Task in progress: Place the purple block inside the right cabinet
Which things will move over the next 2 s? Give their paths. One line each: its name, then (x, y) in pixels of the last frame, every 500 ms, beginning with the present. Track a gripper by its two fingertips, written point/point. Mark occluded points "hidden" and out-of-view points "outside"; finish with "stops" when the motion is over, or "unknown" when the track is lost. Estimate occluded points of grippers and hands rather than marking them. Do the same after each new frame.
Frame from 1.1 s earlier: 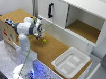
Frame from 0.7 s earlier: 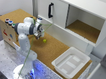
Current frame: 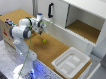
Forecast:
gripper: (42, 32)/(41, 31) (47, 30)/(45, 29) (54, 33)/(53, 31) (63, 33)/(62, 32) (71, 30)/(69, 29)

